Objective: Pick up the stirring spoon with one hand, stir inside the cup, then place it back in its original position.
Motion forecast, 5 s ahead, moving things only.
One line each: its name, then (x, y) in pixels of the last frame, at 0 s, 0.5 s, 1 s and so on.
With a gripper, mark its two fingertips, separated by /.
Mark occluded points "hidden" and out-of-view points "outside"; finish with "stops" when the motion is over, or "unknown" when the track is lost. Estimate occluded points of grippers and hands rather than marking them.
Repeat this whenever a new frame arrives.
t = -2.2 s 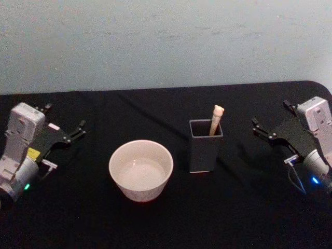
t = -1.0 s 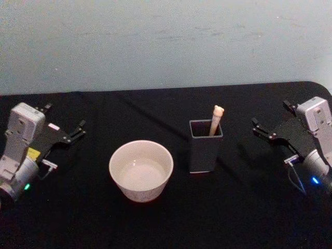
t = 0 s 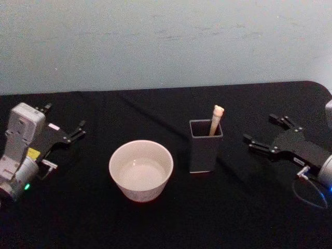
metal spoon with cream handle: (211, 136) (211, 136) (211, 136) (211, 136) (211, 136) (211, 136) (212, 135) (213, 132) (214, 127) (214, 122) (216, 101)
robot's right gripper: (246, 137)/(271, 118) (225, 129)/(249, 110) (211, 121)/(234, 104) (208, 120)/(230, 105) (208, 120)/(231, 105) (210, 118)/(228, 106) (216, 114)/(223, 109) (217, 114)/(222, 110) (216, 113)/(221, 110) (219, 100)/(224, 97) (228, 73)/(233, 71)

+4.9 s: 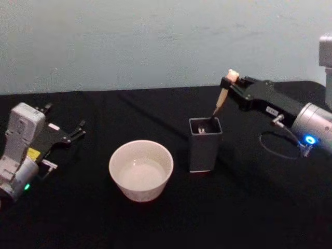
metal spoon with cream handle: (216, 107) (216, 77) (186, 97) (169, 125) (162, 151) (146, 168) (136, 158) (143, 149) (156, 147) (146, 160) (135, 158)
robot's right gripper: (226, 81)/(231, 78) (227, 51)/(233, 48) (193, 72)/(198, 68) (171, 102)/(176, 97) (161, 132)/(165, 126) (144, 151)/(148, 144) (126, 145)/(131, 139) (138, 121)/(143, 115) (156, 125)/(160, 120) (142, 142)/(147, 136) (126, 136)/(131, 130)

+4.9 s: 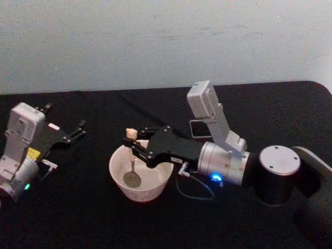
metal spoon with cream handle: (132, 159) (144, 153) (153, 152) (143, 165) (130, 156) (138, 139) (137, 147) (135, 155) (138, 152) (148, 141) (163, 132)
robot's right gripper: (128, 139)/(132, 133) (134, 122)/(139, 117) (153, 130)/(158, 125) (138, 149)/(142, 143) (122, 135)/(127, 130) (137, 115)/(142, 111) (154, 126)/(159, 121) (141, 143)/(145, 138) (127, 132)/(132, 126) (147, 120)/(152, 115) (157, 112)/(162, 109)

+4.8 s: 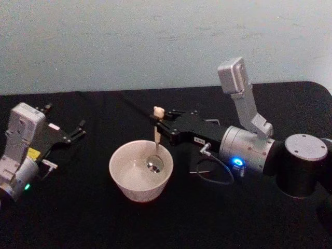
metal spoon with cream handle: (157, 141) (172, 118) (188, 94) (215, 88) (213, 104) (210, 120) (207, 133) (207, 135) (207, 135) (208, 136) (211, 136)
robot's right gripper: (154, 118)/(159, 113) (167, 94)/(172, 91) (194, 66)/(199, 65) (223, 60)/(228, 59) (219, 78)/(224, 76) (212, 100)/(217, 98) (210, 112)/(215, 110) (209, 115)/(215, 113) (209, 114)/(215, 112) (208, 114)/(215, 111) (202, 116)/(220, 109)

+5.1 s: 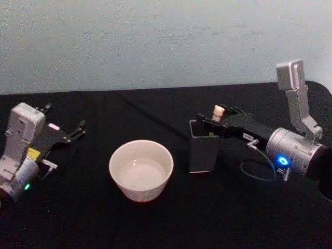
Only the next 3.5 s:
robot's right gripper: (201, 117)/(222, 108) (200, 115)/(224, 104) (237, 71)/(270, 66) (248, 118)/(280, 111) (247, 123)/(278, 117) stops

